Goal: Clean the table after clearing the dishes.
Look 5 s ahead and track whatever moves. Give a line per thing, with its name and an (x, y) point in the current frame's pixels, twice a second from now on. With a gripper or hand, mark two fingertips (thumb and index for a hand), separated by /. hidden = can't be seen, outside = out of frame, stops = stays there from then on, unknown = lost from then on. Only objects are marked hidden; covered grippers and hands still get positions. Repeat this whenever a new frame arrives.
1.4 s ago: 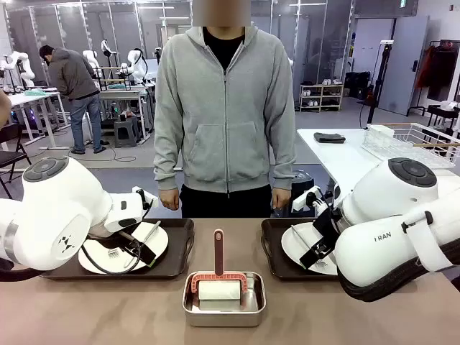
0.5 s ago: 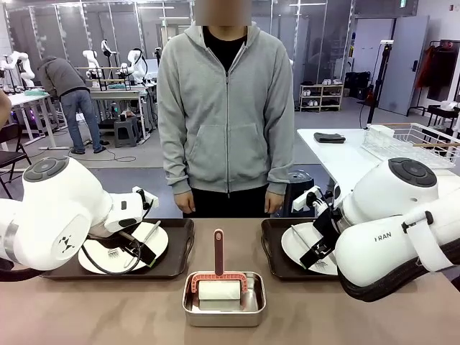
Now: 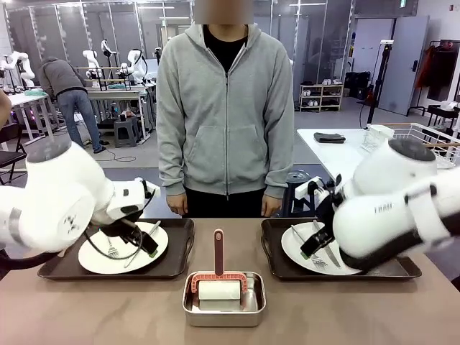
dark brown tray: (336, 249) (336, 249) (336, 249) (336, 249) (336, 249) (336, 249) (336, 249) (336, 249) (333, 247) (315, 226) (315, 187)
white plate: (327, 248) (327, 248) (327, 248) (327, 248) (327, 248) (327, 248) (327, 248) (327, 248) (324, 246) (310, 225) (313, 185)
silver fork: (309, 248) (309, 248) (309, 248) (309, 248) (309, 248) (309, 248) (309, 248) (309, 248) (307, 246) (296, 225) (306, 184)
silver table knife: (326, 244) (326, 244) (326, 244) (326, 244) (326, 244) (326, 244) (326, 244) (326, 244) (323, 242) (309, 221) (312, 183)
hand on the left: (186, 211)/(182, 214) (188, 212)/(183, 215) (189, 212)/(185, 215) (189, 212)/(185, 216) (187, 213)/(183, 216) (192, 213)/(187, 217) (221, 211)/(216, 216) (256, 222)/(251, 228) (261, 226)/(256, 234) (252, 217)/(248, 224) (273, 192)/(266, 197)
hand on the right: (262, 213)/(267, 216) (263, 213)/(267, 216) (263, 213)/(268, 216) (263, 213)/(267, 215) (260, 212)/(265, 214) (260, 209)/(265, 211) (295, 204)/(301, 208) (361, 215)/(368, 222) (364, 219)/(374, 220) (328, 198)/(336, 197) (303, 165)/(309, 165)
robot's left gripper: (153, 255)/(130, 240) (147, 217)/(131, 213) (90, 175)/(97, 190) (9, 178)/(24, 203) outside outside stops
robot's right gripper: (330, 241)/(306, 256) (322, 211)/(301, 212) (342, 199)/(337, 174) (400, 212)/(400, 182) outside stops

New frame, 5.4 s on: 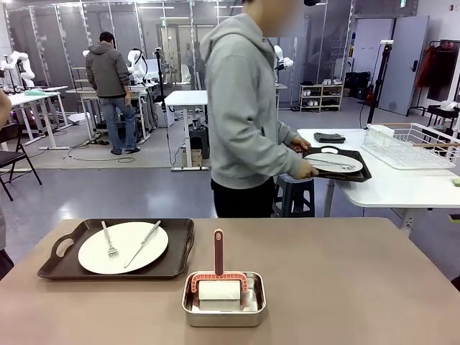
dark brown tray: (334, 164) (339, 157) (346, 156) stops
white plate: (333, 162) (338, 155) (346, 155) stops
silver fork: (330, 164) (336, 156) hidden hidden (344, 156) (344, 156) (344, 156) hidden hidden hidden hidden
silver table knife: (333, 162) (338, 154) hidden hidden (346, 154) (346, 154) (346, 154) (346, 154) (346, 154) hidden hidden
hand on the left: (318, 172)/(310, 177) (335, 163)/(329, 168) outside outside outside (349, 154)/(354, 155) (344, 156)/(349, 158) outside outside outside outside
robot's right gripper: (452, 219)/(454, 185) (379, 202)/(371, 178) (319, 218)/(305, 215) (301, 241)/(288, 249) (302, 240)/(288, 248) (278, 229)/(270, 244) (242, 230)/(239, 247) (228, 236)/(227, 250) (220, 242)/(219, 254) (220, 248)/(219, 256) (220, 253)/(220, 256)

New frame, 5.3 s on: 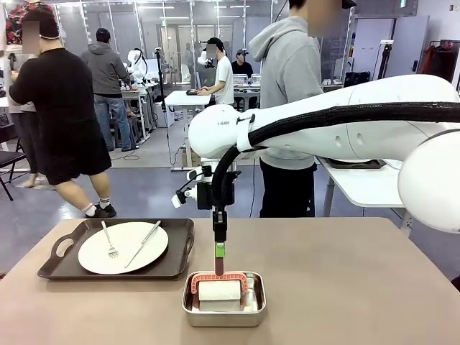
pink lint roller: (219, 272) (221, 257) (223, 242) (229, 230) (254, 228) (278, 225) (292, 225) (291, 227) (284, 238) (284, 245) (298, 249)
dark gray cloth: hidden hidden hidden hidden hidden hidden (340, 120) (341, 123) hidden hidden (324, 127)
robot's right gripper: (220, 255)/(220, 255) (219, 249)/(219, 249) (225, 209)/(223, 211) (226, 211)/(224, 214) (248, 202)/(243, 203) (304, 207)/(298, 204) (309, 220)/(303, 215) (309, 218)/(304, 214) (298, 229)/(293, 225) (297, 241)/(292, 236) (313, 243)/(308, 238)

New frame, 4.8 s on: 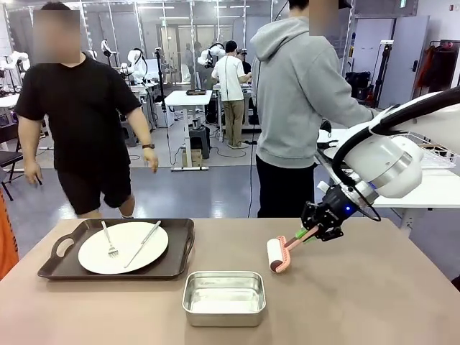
pink lint roller: (287, 248) (315, 249) (348, 249) (381, 249) (408, 251) (404, 244) (405, 238) (406, 238) (406, 238) (406, 238) (404, 235)
white plate: (346, 155) (346, 155) (347, 149) (348, 143) (344, 131) (343, 131) (348, 134) (357, 128) (424, 96) hidden hidden
dark gray cloth: (324, 127) hidden hidden (343, 124) (354, 126) (351, 120) (345, 122) (345, 106) (333, 124) hidden hidden
hand on the left: outside outside outside (352, 137)/(349, 144) (350, 128)/(348, 135) (346, 127)/(343, 135) (352, 127)/(348, 135) (367, 125)/(363, 133) (423, 88)/(421, 98) (427, 96)/(428, 103) (427, 101)/(430, 106)
hand on the right: outside outside outside outside outside (336, 115)/(341, 113) outside (337, 108)/(342, 103) outside outside outside
robot's right gripper: (303, 242)/(298, 237) (331, 243)/(326, 239) (368, 242)/(362, 238) (398, 240)/(391, 237) (424, 238)/(415, 237) (415, 234)/(407, 233) (418, 221)/(409, 221) stops

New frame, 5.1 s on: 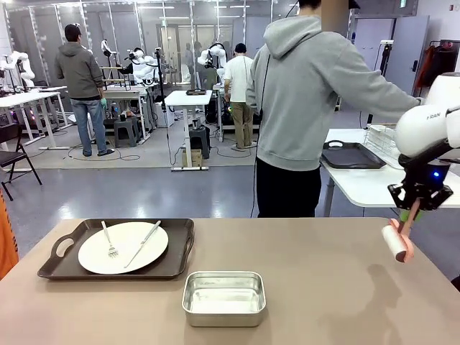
pink lint roller: (402, 233) (346, 199) (270, 197) (238, 223) (227, 253) (226, 270) (221, 268) (221, 272) stops
hand on the left: (425, 101)/(428, 107) outside (343, 165)/(337, 170) (300, 170)/(303, 175) (292, 169)/(297, 172) (279, 172)/(284, 175) (250, 186)/(247, 190) (193, 198)/(188, 201) (203, 206)/(200, 209) (201, 215)/(197, 219) (170, 218)/(166, 223)
hand on the right: outside outside outside outside outside outside (296, 169)/(299, 171) (281, 191)/(282, 195) (287, 202)/(289, 206) (281, 216)/(285, 221) (249, 217)/(254, 222)
robot's right gripper: (413, 219)/(404, 219) (353, 186)/(347, 188) (278, 183)/(274, 187) (242, 205)/(240, 210) (228, 241)/(226, 246) (229, 251)/(227, 256) (224, 249)/(222, 255) (228, 258)/(226, 264) (225, 247)/(222, 257) (226, 240)/(222, 256) (229, 238)/(224, 255)

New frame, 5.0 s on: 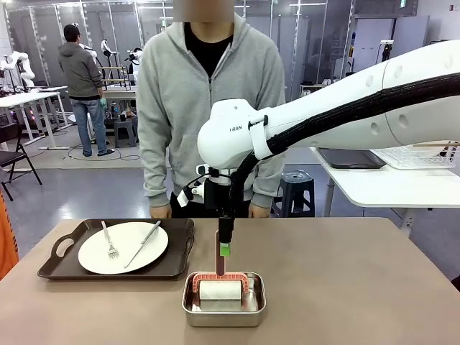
hand on the left: (170, 218)/(166, 223) (167, 218)/(163, 223) (181, 218)/(177, 224) (182, 218)/(178, 223) (183, 217)/(178, 223) (183, 217)/(179, 223) (183, 217)/(179, 223) (182, 217)/(178, 223) (178, 217)/(173, 222) (145, 214)/(139, 220) (82, 209)/(71, 218)
hand on the right: (249, 217)/(254, 222) (248, 217)/(252, 222) (260, 216)/(264, 221) (260, 216)/(264, 221) (260, 216)/(265, 221) (261, 216)/(265, 221) (261, 216)/(265, 221) (260, 216)/(264, 221) (258, 216)/(262, 221) (243, 217)/(248, 222) (217, 226)/(225, 236)
robot's right gripper: (229, 238)/(224, 255) (228, 239)/(224, 255) (228, 239)/(224, 255) (229, 234)/(224, 250) (248, 200)/(236, 197) (284, 186)/(284, 159) (376, 188)/(386, 154) outside outside stops

